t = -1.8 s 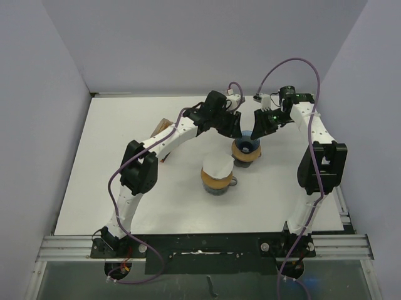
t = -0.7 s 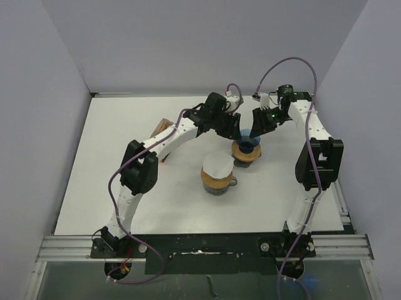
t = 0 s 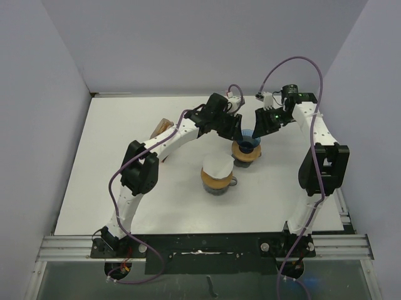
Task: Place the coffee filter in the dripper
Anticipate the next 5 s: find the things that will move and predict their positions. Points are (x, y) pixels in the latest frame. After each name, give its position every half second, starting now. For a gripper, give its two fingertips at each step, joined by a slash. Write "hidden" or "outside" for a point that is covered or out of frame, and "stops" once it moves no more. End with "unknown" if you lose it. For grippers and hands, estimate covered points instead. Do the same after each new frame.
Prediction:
robot's right gripper: (254, 137)/(257, 136) (255, 140)/(257, 139) (255, 142)/(256, 141) (255, 142)/(256, 142) (255, 142)/(256, 141) (254, 141)/(255, 141) (254, 142)/(255, 141) (254, 142)/(255, 142) (253, 142)/(254, 142) stops

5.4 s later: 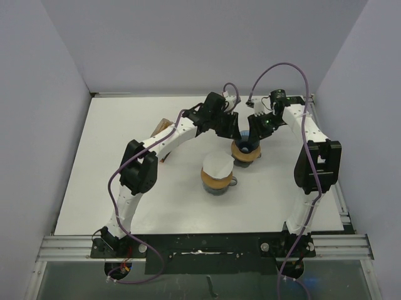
robot's left gripper: (237, 137)/(240, 138) (237, 134)/(243, 135) (229, 129)/(238, 131) (188, 100)/(195, 103) (162, 124)/(166, 126) (160, 129)/(164, 131) (163, 130)/(166, 132) (164, 133)/(167, 134) (165, 134)/(166, 134) (164, 133)/(164, 133) (162, 125)/(162, 125)
robot's right gripper: (250, 143)/(251, 142) (250, 140)/(253, 138) (254, 138)/(260, 136) (262, 124)/(268, 121) (273, 133)/(279, 130) (275, 134)/(280, 131) stops

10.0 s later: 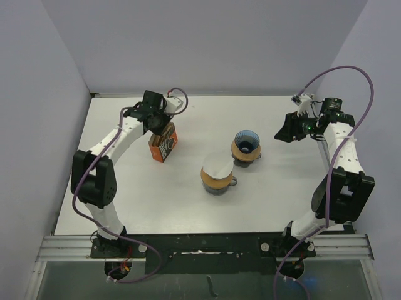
robot's left gripper: (162, 129)/(162, 129) (159, 127)/(159, 127) (157, 134)/(157, 134) (156, 133)/(158, 135) (157, 125)/(160, 127) (158, 119)/(162, 122) (161, 120)/(165, 122) (164, 124)/(167, 126) (167, 125)/(171, 127) (168, 127)/(171, 129) (165, 129)/(168, 131)

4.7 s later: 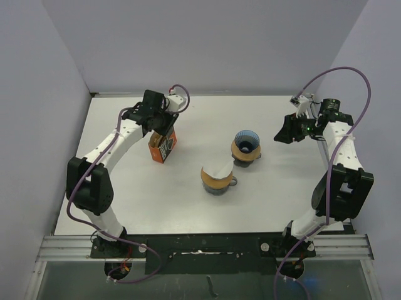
robot's left gripper: (167, 128)/(170, 130) (165, 129)/(167, 131) (160, 128)/(162, 129) (157, 127)/(159, 128) (155, 127)/(157, 128) (155, 127)/(157, 128) (158, 125)/(159, 126) (158, 121)/(160, 122) (157, 123)/(159, 124) stops

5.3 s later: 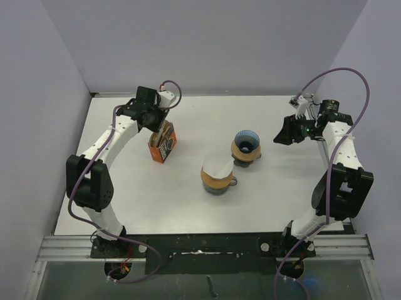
brown paper coffee filter: (159, 134) (159, 134) (159, 134) (159, 134) (159, 134) (159, 134) (159, 134) (159, 134) (159, 133) (158, 129) (160, 121)
robot's left gripper: (157, 125)/(159, 127) (159, 128)/(161, 129) (161, 130)/(161, 130) (160, 126)/(160, 126) (159, 122)/(159, 122) (162, 121)/(165, 123) (154, 118)/(162, 122) (159, 119)/(163, 122) (161, 121)/(161, 121) (159, 115)/(159, 115) (162, 105)/(162, 105)

